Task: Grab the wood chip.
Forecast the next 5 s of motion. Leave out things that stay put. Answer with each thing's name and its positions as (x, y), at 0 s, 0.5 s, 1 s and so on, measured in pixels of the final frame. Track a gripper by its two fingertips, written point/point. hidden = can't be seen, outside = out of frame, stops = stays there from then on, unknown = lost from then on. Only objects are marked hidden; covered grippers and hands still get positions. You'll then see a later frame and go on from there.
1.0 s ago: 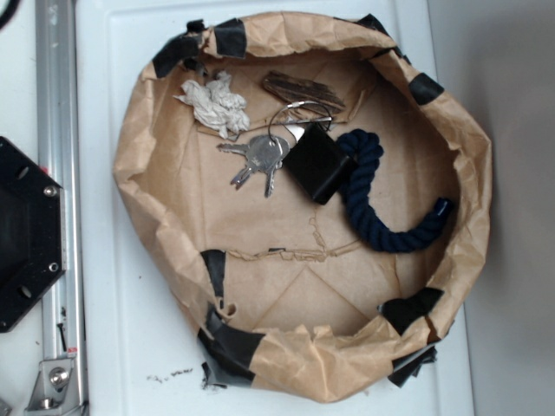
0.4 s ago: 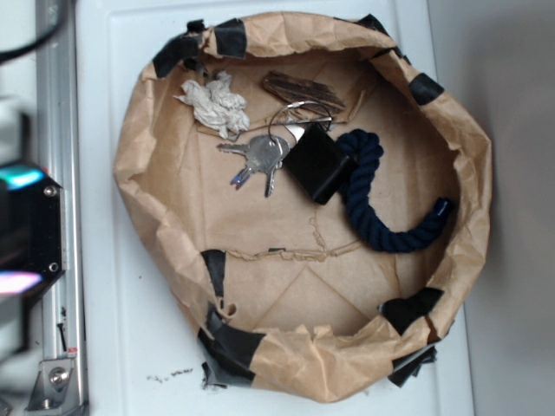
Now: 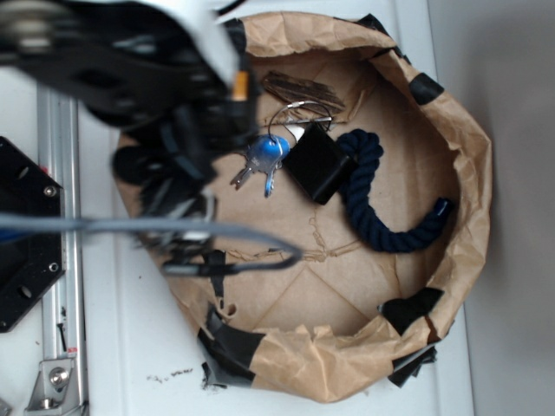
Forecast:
brown paper bag: (303, 205) (303, 205) (306, 201) (306, 199) (304, 198) (301, 196) (300, 195) (300, 194) (300, 192) (304, 194) (308, 199)
wood chip: (302, 92) (302, 92) (302, 92) (302, 92) (302, 92) hidden hidden hidden (293, 106) stops
black box: (318, 163) (318, 163) (316, 164) (315, 164) (314, 165) (314, 167) (322, 171) (322, 173) (316, 173) (311, 172) (310, 172)
robot's right gripper: (211, 75)/(210, 175) (269, 69)/(253, 153) (263, 49)/(231, 124) (268, 28)/(232, 100) (295, 26)/(260, 99) (314, 33)/(278, 103) (321, 68)/(285, 132) (318, 75)/(282, 137) (298, 13)/(262, 87) outside/(251, 52) (296, 9)/(263, 75)

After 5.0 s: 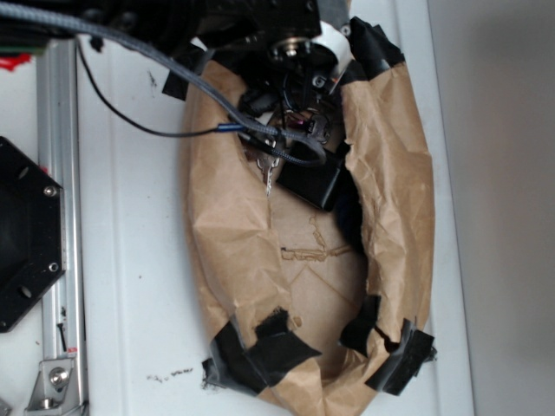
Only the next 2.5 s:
silver keys on ring: (273, 146) (275, 150) (277, 153) stops
robot's right gripper: (296, 9)/(263, 75) (318, 50)/(283, 114) (325, 72)/(293, 129) (319, 81)/(298, 119) (318, 87)/(300, 120) (290, 74)/(280, 110)

